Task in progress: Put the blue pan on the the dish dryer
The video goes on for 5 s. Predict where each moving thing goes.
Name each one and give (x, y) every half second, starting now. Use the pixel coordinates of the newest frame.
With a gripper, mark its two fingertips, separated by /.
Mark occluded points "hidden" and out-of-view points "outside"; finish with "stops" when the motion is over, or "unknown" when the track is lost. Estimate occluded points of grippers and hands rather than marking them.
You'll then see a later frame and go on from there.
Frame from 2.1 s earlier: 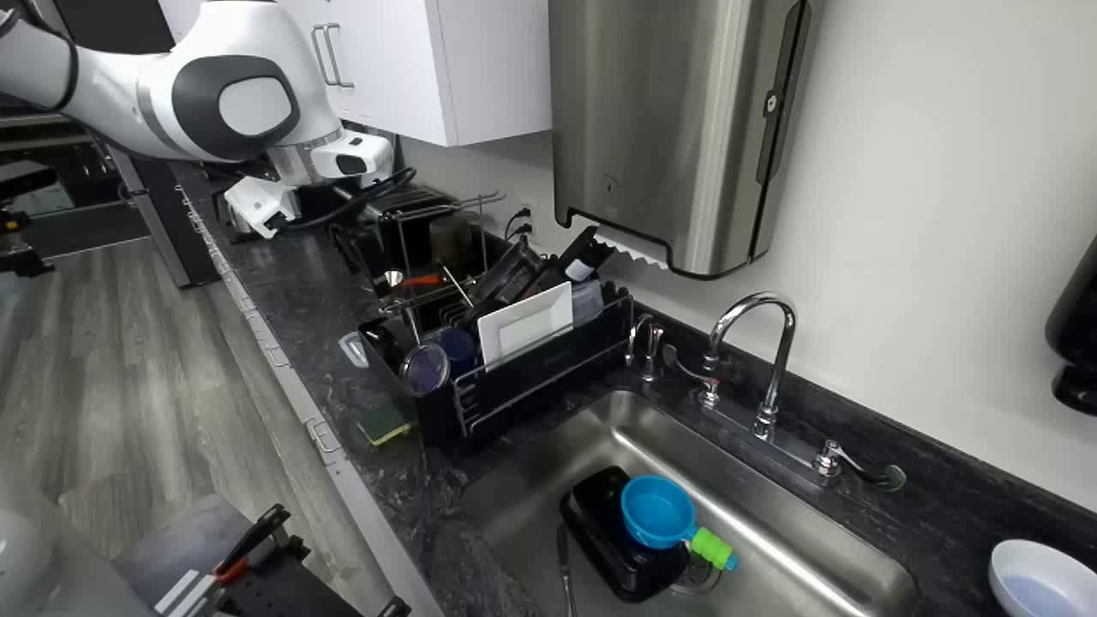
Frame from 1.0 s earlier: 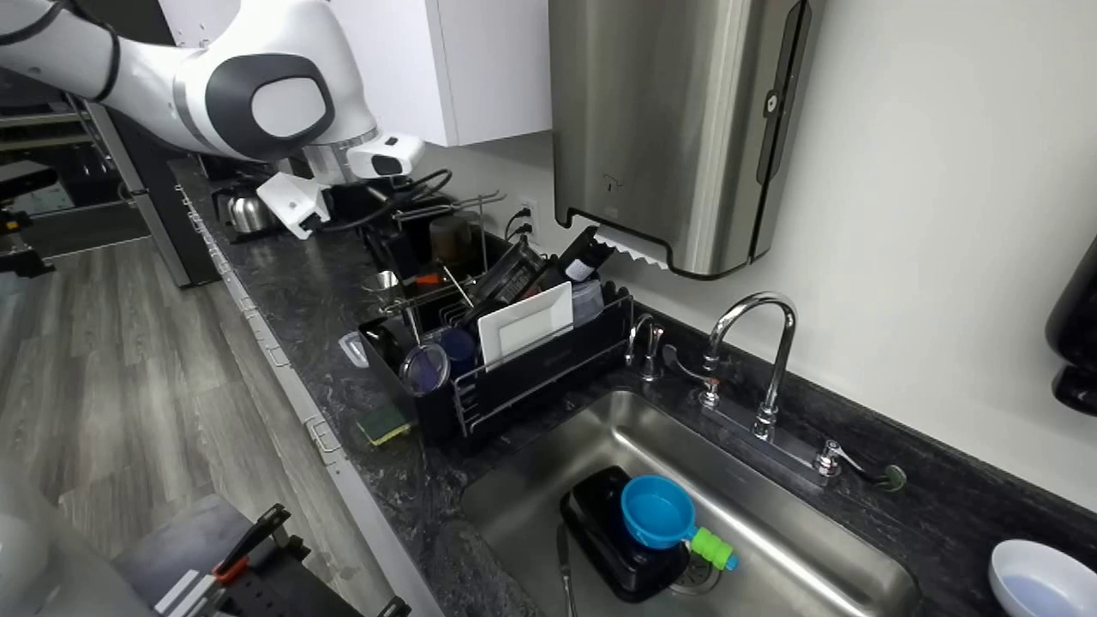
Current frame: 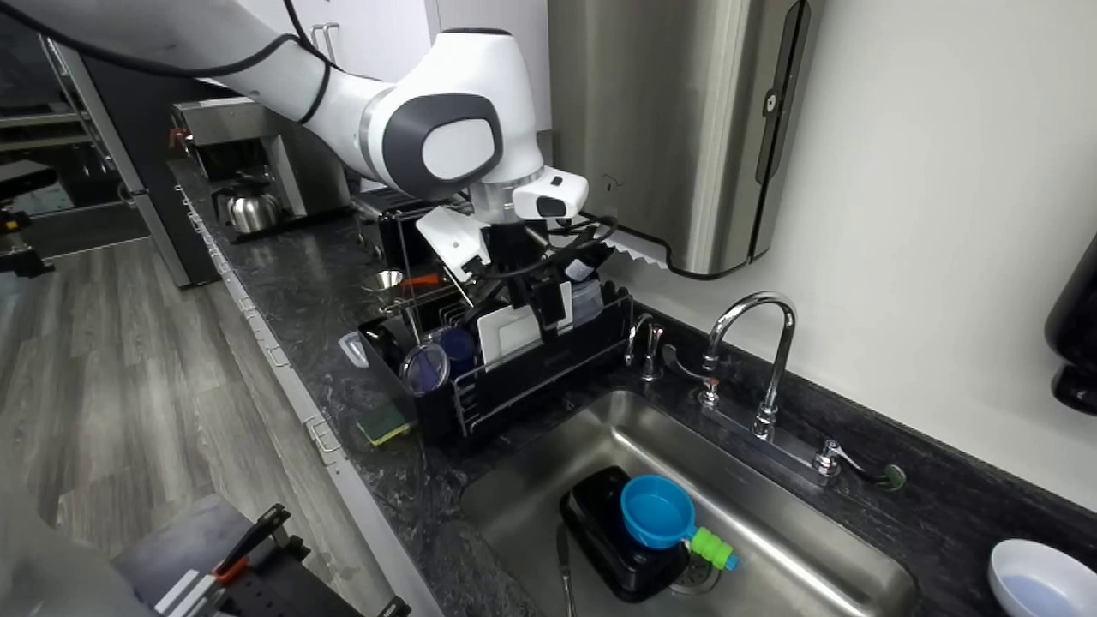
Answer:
gripper: (553, 337)/(523, 308) (601, 381)/(565, 345) (623, 398)/(584, 359) (622, 398)/(583, 359) (622, 413)/(580, 380) (650, 392)/(604, 362) (662, 421)/(610, 387) (693, 476)/(629, 434) (694, 472)/(630, 432) (685, 440)/(622, 412) (667, 435)/(608, 416)

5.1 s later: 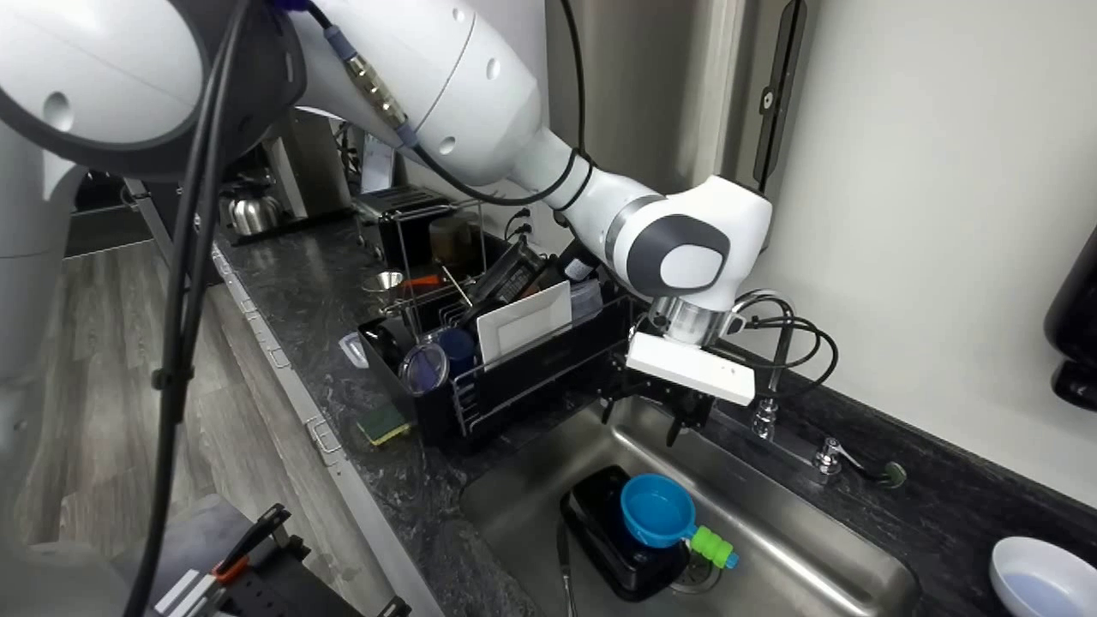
gripper: (669, 442)/(610, 424) (705, 476)/(639, 459) (739, 520)/(668, 503) (740, 514)/(670, 503) (769, 520)/(707, 536) (751, 516)/(697, 541) (725, 511)/(677, 538) (723, 515)/(675, 542) (723, 525)/(675, 552) (724, 531)/(676, 559) (722, 532)/(679, 563)

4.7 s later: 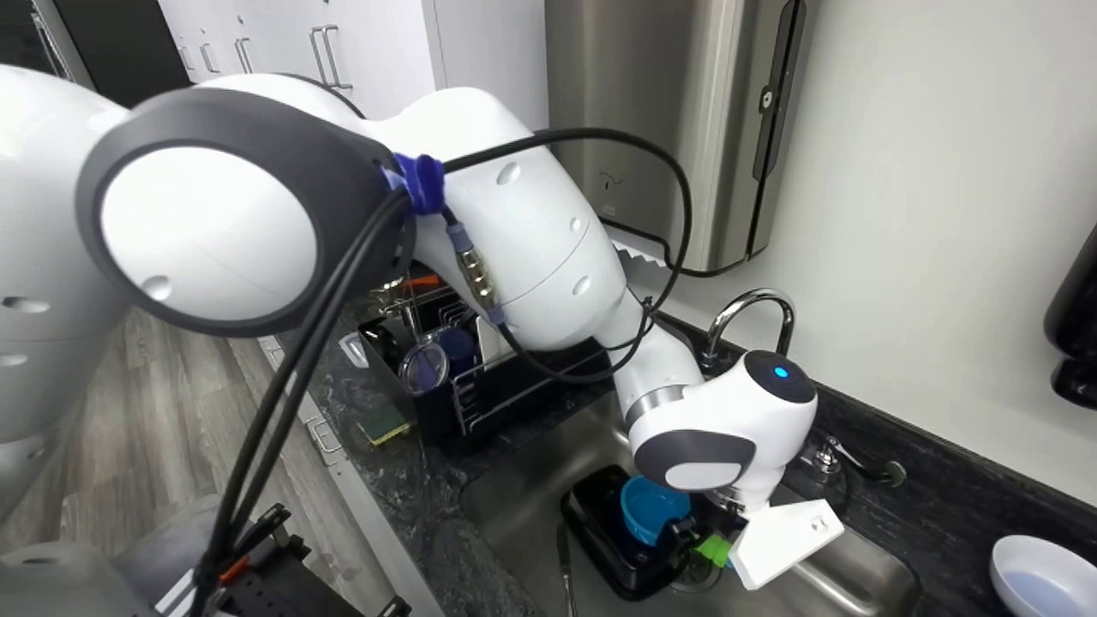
blue pan with green handle: (672, 521) (672, 521) (672, 521) (672, 521) (673, 522) (674, 523) (670, 537) (654, 540) (637, 550) (615, 566) (581, 565)
gripper: (722, 534)/(676, 563) (722, 528)/(681, 560) (721, 524)/(683, 560) (719, 528)/(683, 564) (717, 536)/(689, 566) (712, 546)/(701, 560) (716, 563)/(704, 578) (696, 566)/(684, 581) (683, 571)/(671, 587) (663, 601)/(650, 615) (633, 605)/outside

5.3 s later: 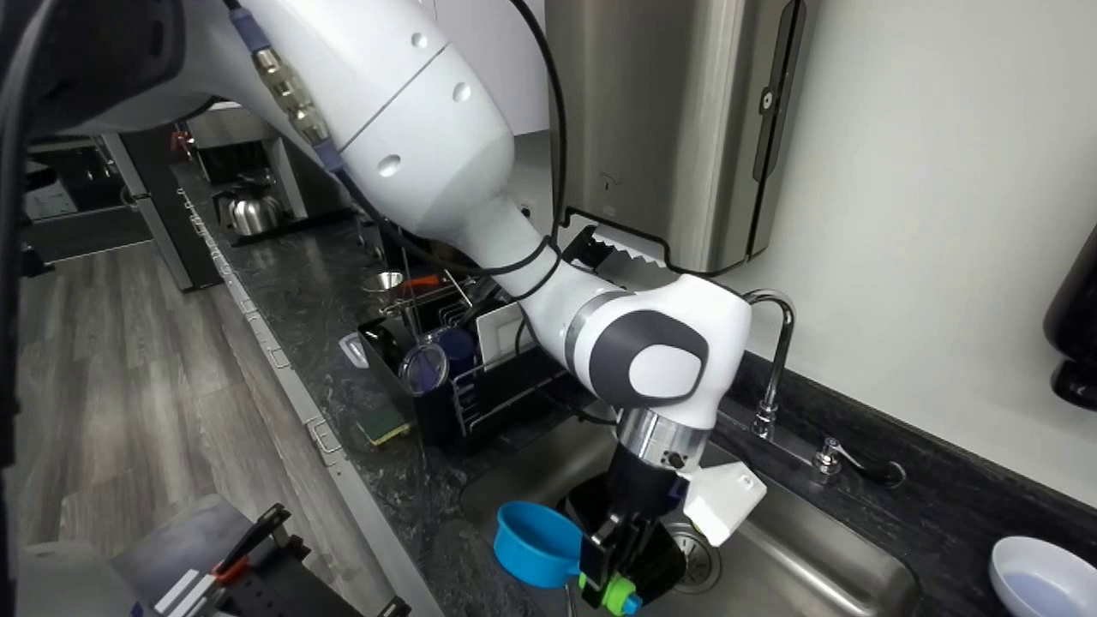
blue pan with green handle: (559, 555) (536, 536) (532, 523) (537, 499) (539, 484) (528, 482) (475, 467) (440, 441) (439, 393) (438, 344) (427, 307)
gripper: (610, 589)/(596, 603) (588, 568)/(572, 581) (585, 557)/(566, 571) (593, 529)/(572, 544) (593, 518)/(572, 532) (589, 519)/(568, 534) (526, 525)/(508, 547) (508, 431)/(494, 453) (488, 372)/(472, 389) (484, 360)/(463, 373) (472, 350)/(450, 361)

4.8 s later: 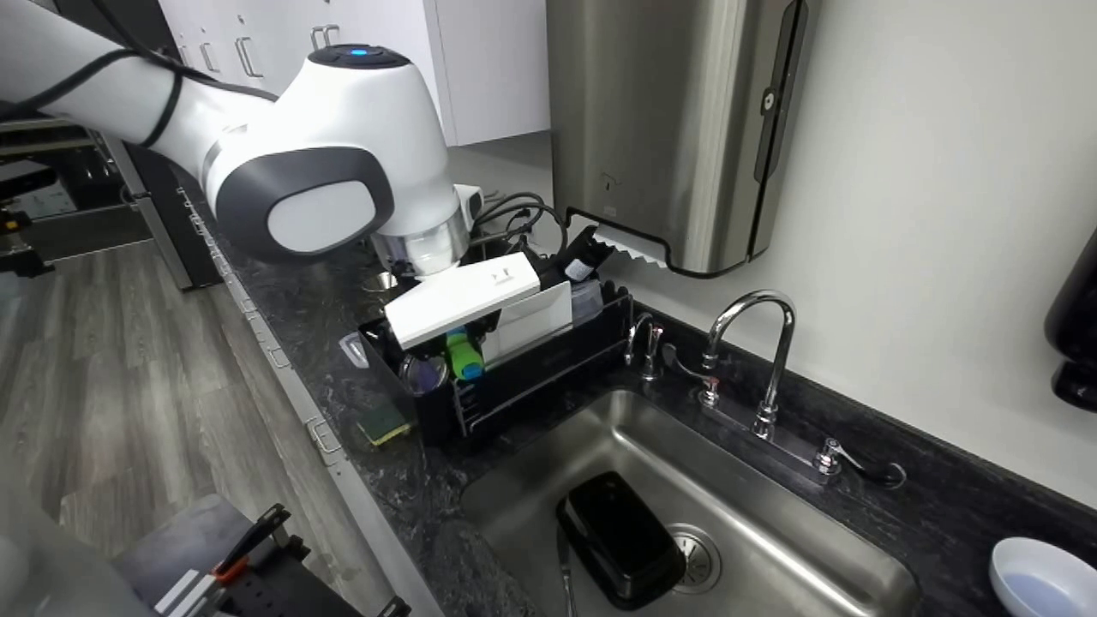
blue pan with green handle: (437, 315) (411, 295) (381, 268) (373, 250) (385, 248) (392, 267) (407, 265) (420, 264) (420, 263) (420, 255) hidden
gripper: (478, 355)/(456, 366) (449, 340)/(427, 350) (409, 313)/(385, 319) (390, 293)/(365, 293) (389, 293)/(366, 287) (395, 320)/(375, 309) (408, 310)/(390, 297) (422, 306)/(405, 293) (421, 306)/(404, 294) (411, 296)/(395, 282) (383, 246)/(371, 227)

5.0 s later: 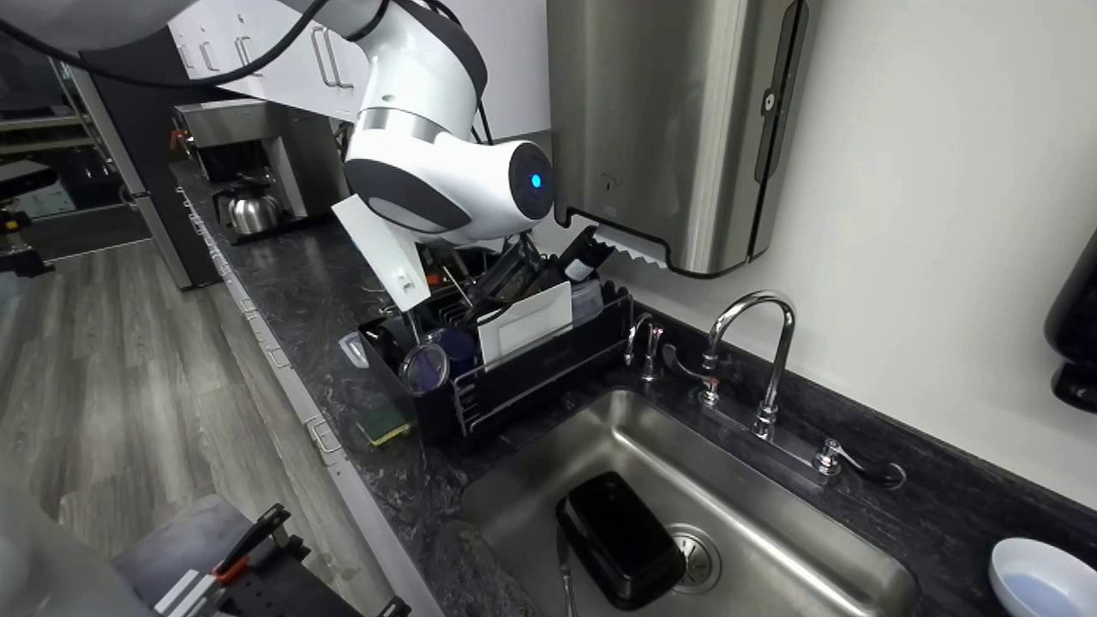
blue pan with green handle: hidden hidden hidden (435, 245) (449, 260) (455, 272) (457, 277) (458, 279) stops
gripper: (383, 246)/(371, 227) (392, 237)/(385, 216) (394, 242)/(392, 221) (405, 250)/(405, 229) (422, 261)/(423, 241) (428, 268)/(431, 248) (432, 273)/(436, 253) (435, 277)/(439, 258) (426, 276)/(432, 256) (426, 276)/(433, 256) (435, 283)/(441, 263)

